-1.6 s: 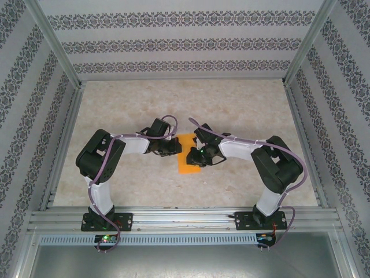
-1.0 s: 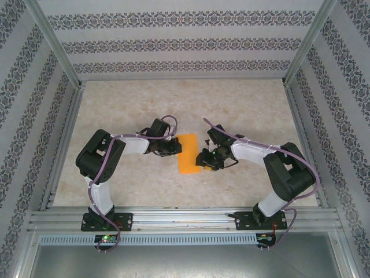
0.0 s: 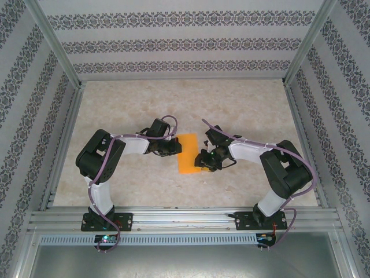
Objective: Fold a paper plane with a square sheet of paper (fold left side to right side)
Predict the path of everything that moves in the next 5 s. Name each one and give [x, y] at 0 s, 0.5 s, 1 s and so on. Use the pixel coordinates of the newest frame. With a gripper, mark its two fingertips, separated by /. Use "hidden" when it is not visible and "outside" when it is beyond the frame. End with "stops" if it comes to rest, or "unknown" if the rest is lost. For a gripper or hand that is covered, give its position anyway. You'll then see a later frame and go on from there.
robot's left gripper: [181, 151]/[182, 151] [181, 152]/[182, 151] [182, 152]/[182, 151] [182, 152]/[182, 151] [182, 151]/[182, 151] [177, 148]/[182, 148] [191, 161]/[199, 168] [193, 163]/[201, 173] [197, 167]/[197, 167] [193, 167]/[194, 167] [193, 165]/[194, 165]
robot's right gripper: [196, 167]/[202, 169] [193, 165]/[199, 168] [193, 162]/[199, 165] [192, 155]/[197, 158] [195, 150]/[198, 152] [196, 152]/[196, 152] [197, 152]/[197, 152] [197, 152]/[197, 152] [197, 152]/[197, 152] [203, 138]/[207, 141] [205, 160]/[205, 160]

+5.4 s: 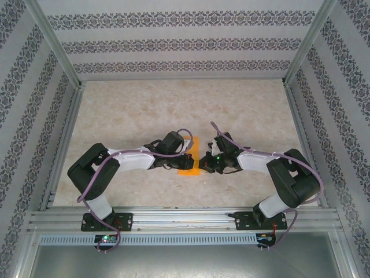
robot's left gripper: [193, 165]/[193, 165] [191, 165]/[191, 165] [186, 163]/[186, 163] [183, 161]/[183, 161] stops

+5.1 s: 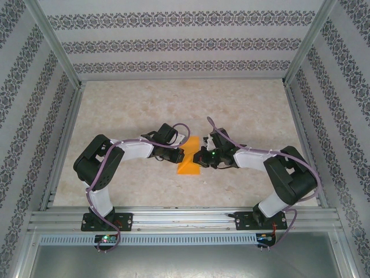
robot's left gripper: [182, 159]/[182, 159] [182, 159]/[182, 159] [182, 159]/[182, 159] [182, 159]/[182, 159] [179, 157]/[183, 158] [178, 156]/[180, 157] [183, 166]/[184, 166] [183, 170]/[184, 170] [182, 173]/[183, 172] [181, 174]/[182, 174] [184, 167]/[184, 167]

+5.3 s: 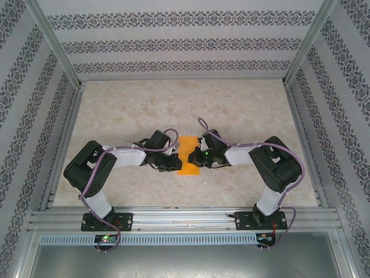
robot's left gripper: [182, 169]/[182, 169] [180, 170]/[181, 170] [180, 170]/[180, 170] [180, 170]/[180, 170] [179, 170]/[179, 170] [179, 169]/[179, 169] [180, 169]/[180, 169] [180, 169]/[180, 169] [180, 168]/[181, 168] [189, 165]/[189, 165] [189, 166]/[189, 166]
robot's right gripper: [188, 162]/[188, 162] [188, 162]/[188, 162] [186, 163]/[186, 163] [184, 164]/[184, 164] [186, 164]/[186, 164] [194, 160]/[194, 160] [210, 152]/[210, 152] [194, 158]/[194, 158] stops

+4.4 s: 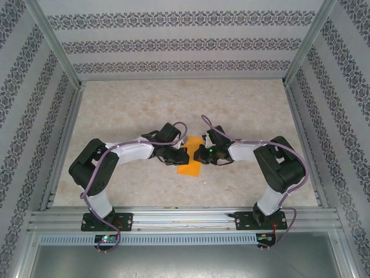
robot's left gripper: [188, 164]/[188, 164] [189, 166]/[190, 166] [187, 166]/[188, 166] [187, 166]/[188, 166] [186, 168]/[186, 168] [183, 170]/[183, 170] [179, 172]/[179, 172] [171, 177]/[173, 177] [173, 161]/[180, 161] [182, 158]/[185, 157] [183, 155]/[183, 155]
robot's right gripper: [194, 160]/[194, 160] [194, 160]/[194, 160] [194, 160]/[194, 160] [194, 160]/[194, 160] [195, 160]/[195, 160] [195, 160]/[195, 160] [195, 160]/[195, 160] [193, 158]/[195, 158] [199, 145]/[209, 150] [202, 152]/[211, 156] [198, 152]/[205, 155]

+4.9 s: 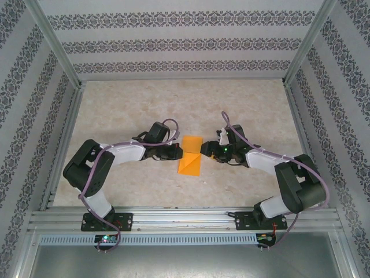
orange paper sheet: [191, 156] [191, 156] [192, 148] [196, 127] [200, 106] [197, 99] [193, 103] [191, 106] [184, 115] [179, 134] [175, 142]
robot's left gripper: [183, 156]/[183, 156] [182, 155]/[182, 155] [178, 151]/[183, 151] [153, 121]/[163, 117] [163, 109]/[165, 107] [181, 115]/[182, 113] [183, 115]/[183, 113] [183, 116]/[183, 116] [178, 124]/[178, 124] [178, 143]/[178, 143] [172, 153]/[172, 153]
robot's right gripper: [200, 151]/[207, 155] [189, 155]/[194, 158] [190, 153]/[190, 153] [203, 126]/[203, 126] [209, 104]/[209, 104] [197, 103]/[197, 103] [192, 106]/[192, 106] [193, 106]/[194, 106] [209, 114]/[217, 114] [221, 127]/[239, 129] [227, 141]/[247, 145]

